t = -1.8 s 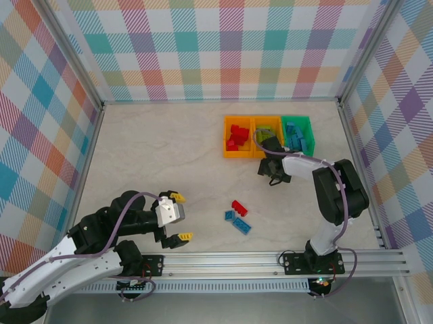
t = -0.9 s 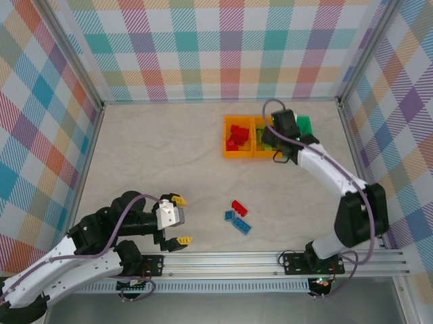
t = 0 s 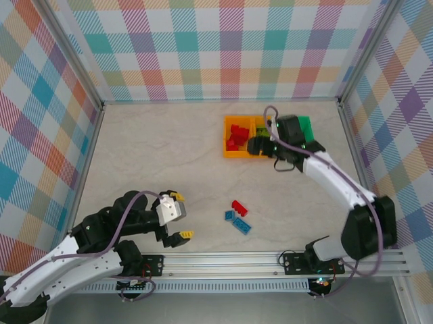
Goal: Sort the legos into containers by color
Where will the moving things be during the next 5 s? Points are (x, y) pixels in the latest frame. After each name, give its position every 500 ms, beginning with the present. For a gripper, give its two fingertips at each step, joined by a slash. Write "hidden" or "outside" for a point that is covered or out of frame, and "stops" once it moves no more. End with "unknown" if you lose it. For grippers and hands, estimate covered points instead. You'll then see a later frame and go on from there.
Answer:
red lego brick: (239, 208) (239, 208) hidden hidden hidden hidden hidden (235, 134) stops
robot's left gripper: (185, 201)/(193, 230) (201, 191)/(224, 197) (226, 201)/(251, 204) (230, 202)/(247, 213) (230, 200)/(243, 208) (230, 144)/(245, 147) (230, 124)/(246, 127) (221, 129)/(240, 134) (183, 176)/(200, 194) (186, 206)/(193, 234) (187, 211)/(191, 241)
robot's right gripper: (251, 145)/(269, 147) (261, 193)/(279, 195) (264, 200)/(284, 204) (264, 202)/(284, 206) (264, 202)/(284, 206) (259, 200)/(275, 203) (262, 202)/(278, 205) (260, 207)/(278, 211) (243, 232)/(266, 224) (239, 232)/(251, 226) (244, 223)/(251, 220)

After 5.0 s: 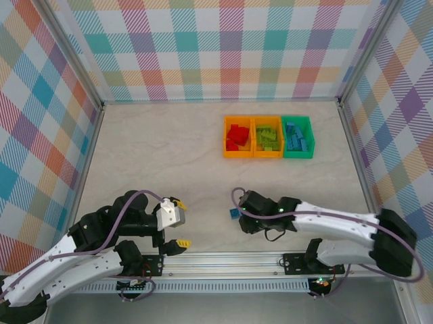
long blue lego brick: hidden (277, 158) (286, 150) (295, 142) (302, 136) (302, 136) (302, 136) (302, 136) hidden hidden (302, 136)
small square blue lego brick: (235, 213) (235, 213) (235, 213) (235, 213) (235, 213) hidden hidden hidden hidden hidden (292, 132)
robot's left gripper: (187, 211)/(191, 241) (185, 206)/(191, 236) (183, 203)/(190, 233) (177, 190)/(194, 211) (193, 198)/(207, 221) (203, 216)/(212, 241) (204, 218)/(213, 243) (203, 195)/(221, 215) (216, 173)/(239, 187) (193, 163)/(219, 171) (141, 165)/(168, 165)
robot's right gripper: (244, 223)/(250, 221) (270, 165)/(277, 167) (289, 127)/(298, 131) (286, 133)/(300, 139) (237, 195)/(254, 192) (230, 218)/(245, 214) (232, 215)/(238, 213) (258, 176)/(265, 176) (289, 131)/(295, 133) (287, 130)/(306, 137) (291, 165)/(313, 169)

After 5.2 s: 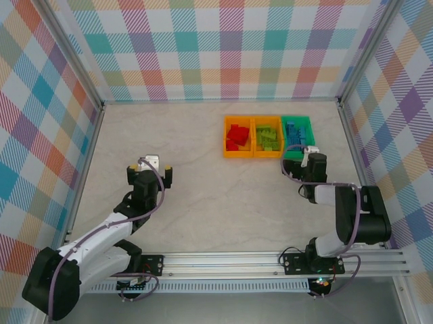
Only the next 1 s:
robot's left gripper: (137, 166)/(163, 166) (134, 169)/(158, 169) (136, 161)/(159, 159)
robot's right gripper: (288, 161)/(310, 164) (286, 154)/(309, 155) (286, 154)/(308, 154)

